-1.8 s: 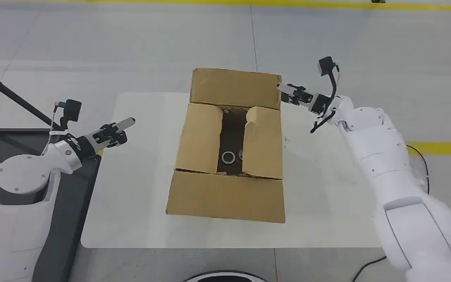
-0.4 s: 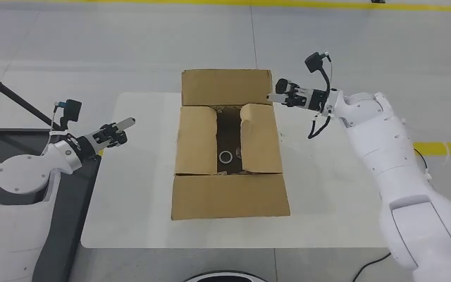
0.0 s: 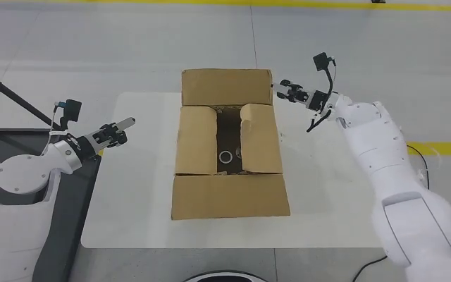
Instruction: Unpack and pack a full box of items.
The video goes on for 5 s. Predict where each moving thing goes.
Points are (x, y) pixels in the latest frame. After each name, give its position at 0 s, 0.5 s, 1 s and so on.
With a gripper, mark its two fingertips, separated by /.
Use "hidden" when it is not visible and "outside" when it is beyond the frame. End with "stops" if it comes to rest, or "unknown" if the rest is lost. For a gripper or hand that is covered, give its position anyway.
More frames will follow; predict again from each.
brown cardboard box: (228, 145) (228, 145) (228, 145) (228, 145) (228, 144) (229, 146) (229, 152) (229, 155) (229, 159) stops
robot's right gripper: (272, 86)/(279, 87) (270, 82)/(279, 87) (269, 81)/(279, 86) (266, 81)/(279, 86) (260, 83)/(275, 87) (263, 81)/(270, 82) (264, 92)/(272, 88) (261, 94)/(269, 85) (259, 103)/(265, 90) (256, 113)/(262, 103) (257, 119)/(263, 108)

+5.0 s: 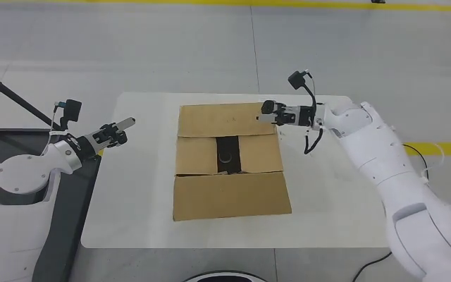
brown cardboard box: (229, 161) (229, 161) (229, 161) (229, 161) (229, 161) (229, 161) (229, 161) (229, 161) (229, 161) (228, 147) (228, 147)
robot's right gripper: (257, 119)/(263, 108) (258, 120)/(264, 110) (268, 104)/(275, 90) (269, 100)/(277, 74) (274, 145)/(289, 98) (274, 162)/(290, 109) (290, 198)/(307, 154) (293, 209)/(303, 174) (281, 202)/(291, 169) (273, 183)/(281, 164) (276, 165)/(289, 144)

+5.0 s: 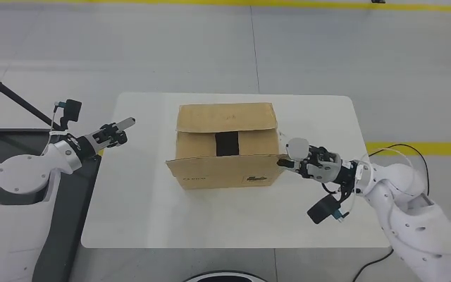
robot's right gripper: (276, 165)/(289, 144) (276, 153)/(282, 135) (269, 160)/(266, 142) (262, 157)/(255, 138) (264, 155)/(260, 130) (295, 155)/(320, 104) (304, 160)/(330, 110) (337, 143)/(339, 134) (340, 138)/(333, 145) (348, 147)/(311, 169) (333, 146)/(302, 166)

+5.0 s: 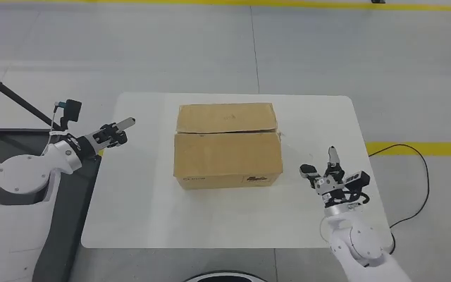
clear tape strip: (317, 152) (317, 152) (320, 152) (327, 147) (331, 136) (331, 119) (330, 103) (326, 93) (316, 89) (283, 93) (248, 104)
robot's right gripper: (333, 146)/(302, 166) (331, 140)/(302, 160) (331, 139)/(304, 159) (350, 131)/(322, 148) (356, 121)/(332, 137) (351, 101)/(327, 119) (337, 90)/(317, 108) (328, 89)/(308, 106) (311, 93)/(293, 108) (297, 94)/(281, 108) (305, 94)/(282, 114)

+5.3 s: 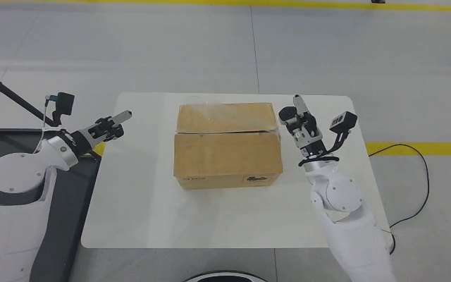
clear tape strip: (228, 115) (227, 119) (227, 138) (226, 150) (224, 148) (224, 146) stops
robot's left gripper: (118, 126)/(129, 112) (112, 117)/(129, 106) (109, 112)/(132, 105) (111, 115)/(135, 108) (111, 115)/(135, 108) (111, 115)/(135, 108) (130, 126)/(152, 128) (150, 139)/(171, 149) (160, 144)/(181, 157) (169, 150)/(187, 160) (170, 152)/(188, 157)
robot's right gripper: (298, 95)/(284, 110) (278, 113)/(278, 113) (273, 119)/(273, 119) (271, 120)/(271, 120) (261, 118)/(261, 118) (262, 115)/(262, 115) (270, 116)/(270, 118) (277, 115)/(279, 130) (285, 111)/(280, 124) stops

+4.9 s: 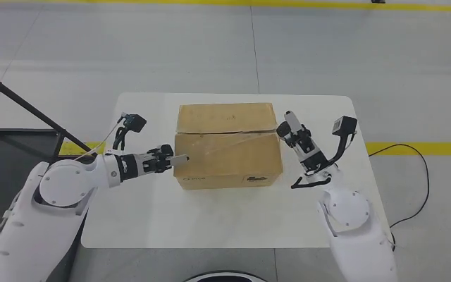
robot's left gripper: (169, 152)/(188, 159) (177, 149)/(187, 152) (177, 148)/(184, 149) (176, 147)/(183, 148) (179, 148)/(179, 148) (175, 146)/(180, 147) (176, 146)/(179, 147) (178, 146)/(178, 146) (176, 143)/(177, 143) (172, 144)/(182, 146) (169, 143)/(178, 144)
robot's right gripper: (288, 113)/(283, 124) (286, 114)/(282, 126) (285, 115)/(281, 127) (285, 115)/(281, 127) (285, 116)/(281, 127) (282, 117)/(279, 129) (278, 122)/(276, 134) stops

